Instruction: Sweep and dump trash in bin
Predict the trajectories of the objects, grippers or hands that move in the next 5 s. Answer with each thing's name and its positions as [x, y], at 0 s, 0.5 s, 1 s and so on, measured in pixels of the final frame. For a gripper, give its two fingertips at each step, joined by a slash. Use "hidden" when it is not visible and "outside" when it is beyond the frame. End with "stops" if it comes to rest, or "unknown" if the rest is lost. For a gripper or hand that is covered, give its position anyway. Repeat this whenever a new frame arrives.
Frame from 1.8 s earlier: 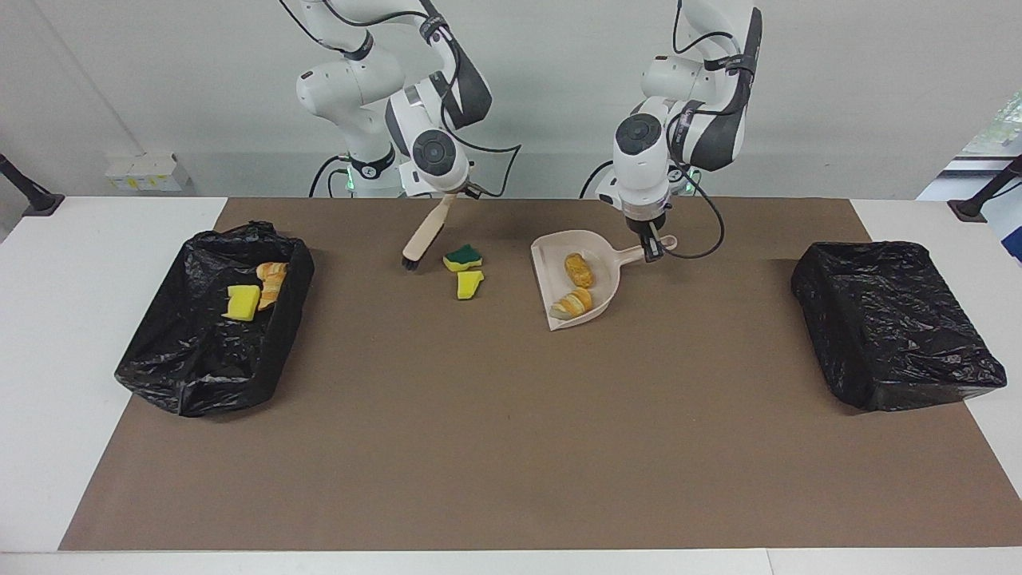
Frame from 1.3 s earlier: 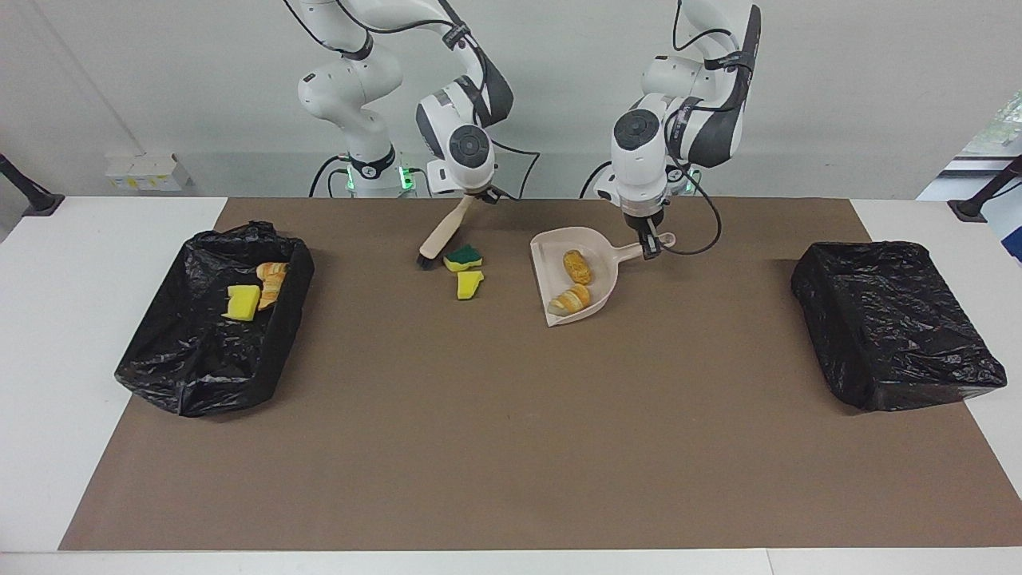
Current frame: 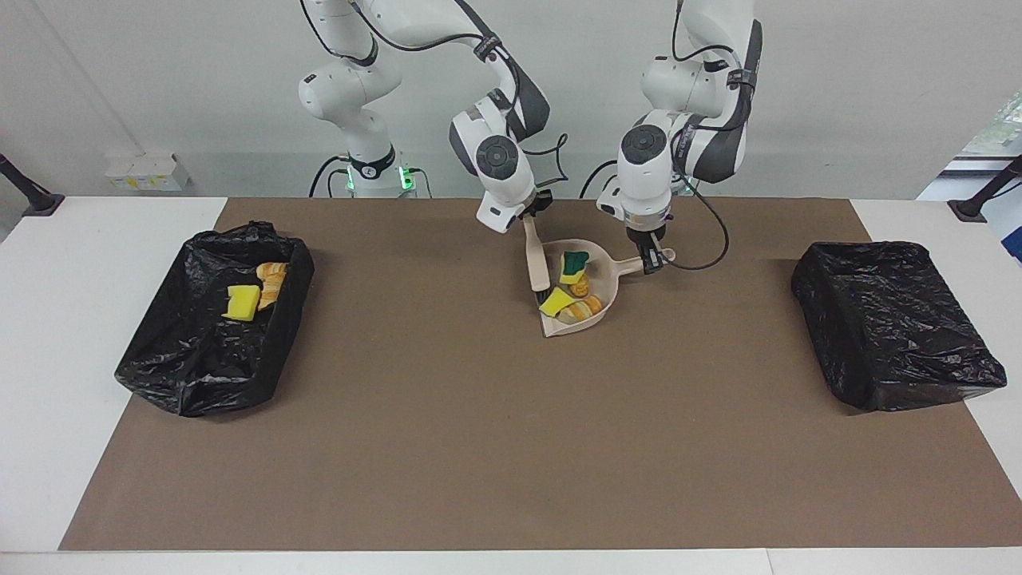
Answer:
beige hand brush: [535, 256] [522, 240] [455, 247] [423, 261] [498, 245] [527, 241] stops
beige dustpan: [581, 283] [581, 283] [584, 286] [596, 291] [666, 280] [743, 285] [831, 287] [917, 286] [973, 283] [987, 275] [967, 263]
green and yellow sponge: [573, 267] [583, 262] [584, 264] [597, 269] [667, 256] [741, 258] [824, 255] [883, 257] [889, 289] [877, 332] [873, 335]
yellow sponge: [556, 302] [557, 294] [560, 298] [573, 303] [639, 289] [719, 295] [810, 296] [893, 298] [905, 301] [851, 299] [850, 299]
golden bread roll: [578, 281] [577, 278] [579, 280] [592, 287] [661, 273] [737, 278] [823, 276] [901, 272] [906, 273] [860, 286] [863, 289]
striped croissant piece: [581, 308] [586, 304] [589, 307] [602, 314] [672, 304] [756, 310] [851, 309] [941, 307] [980, 307] [912, 321] [896, 327]
robot's left gripper: [643, 261]/[648, 272] [643, 261]/[648, 273] [647, 264]/[651, 275] [668, 271]/[673, 283] [737, 261]/[743, 273] [825, 256]/[835, 268] [932, 249]/[947, 260] outside outside outside outside
robot's right gripper: [533, 212]/[543, 208] [491, 197]/[501, 193] [437, 204]/[448, 203] [419, 222]/[430, 221] [487, 207]/[497, 206] [524, 209]/[534, 209] [523, 206]/[533, 206] [522, 201]/[531, 201] [521, 200]/[539, 200] [503, 214]/[543, 212] [451, 239]/[496, 232]

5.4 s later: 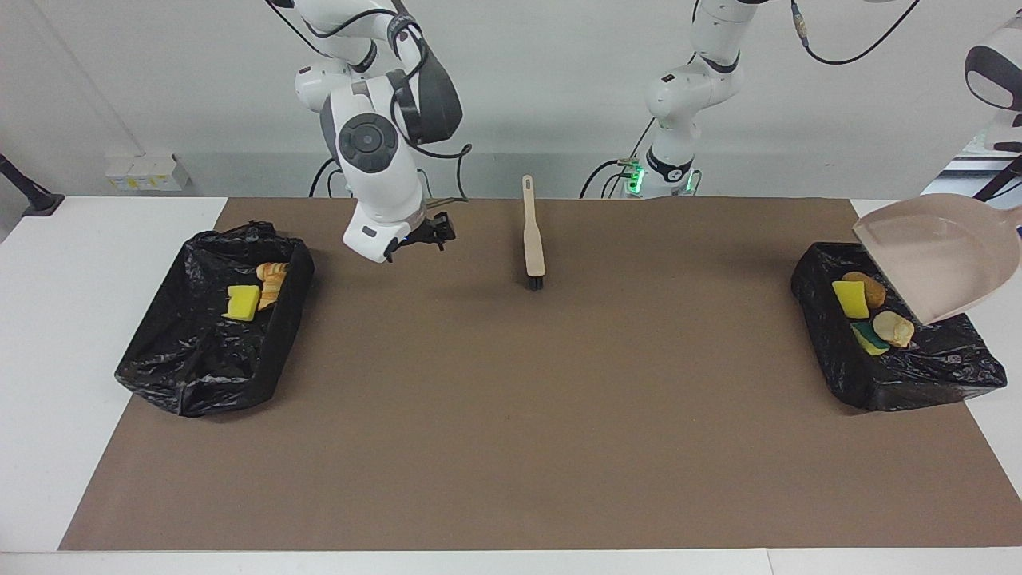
beige dustpan: [947, 252] [888, 266] [718, 327] [612, 353] [561, 355] [537, 354] [520, 350] [527, 354] [540, 366] stops
robot's left gripper: outside [926, 238]/[939, 250] [768, 271]/[781, 281] [644, 286]/[658, 292] [562, 282]/[576, 286] [524, 281]/[538, 284] [528, 283]/[542, 285] [529, 286]/[543, 287] [537, 299]/[551, 300] [533, 301]/[552, 302] [545, 284]/[590, 285]
robot's right gripper: [396, 257]/[442, 247] [333, 259]/[383, 249] [252, 251]/[304, 246] [202, 214]/[259, 212] [202, 185]/[259, 188] [196, 200]/[254, 203] [204, 212]/[264, 213] [216, 197]/[276, 198] stops

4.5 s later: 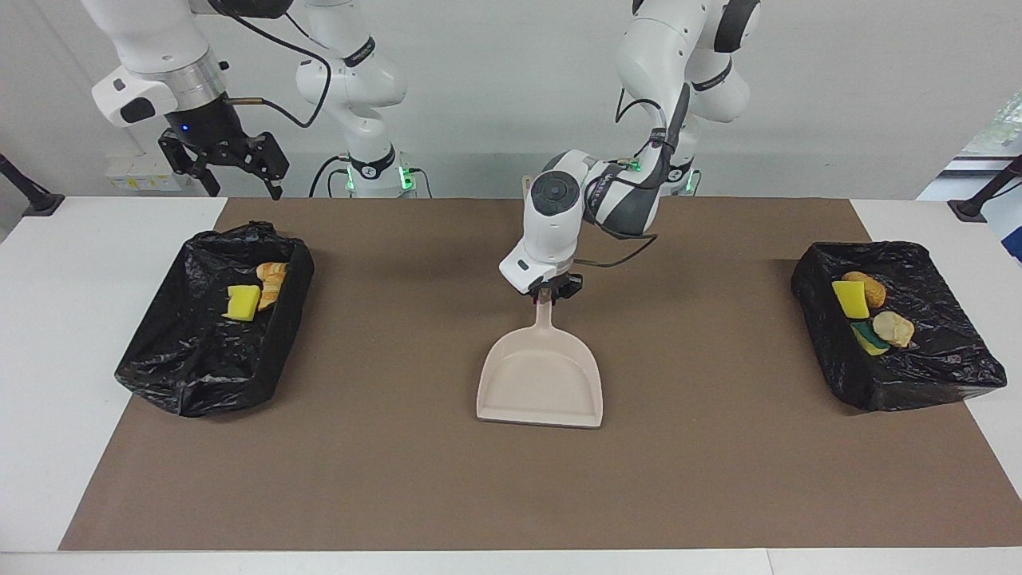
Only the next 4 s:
robot's left gripper: [534, 301]/[551, 302] [540, 285]/[584, 287] [642, 280]/[686, 277] [709, 268]/[754, 269] [758, 233]/[811, 238] [799, 214]/[857, 217] [797, 213]/[856, 219] [800, 203]/[860, 209] [800, 191]/[859, 197]

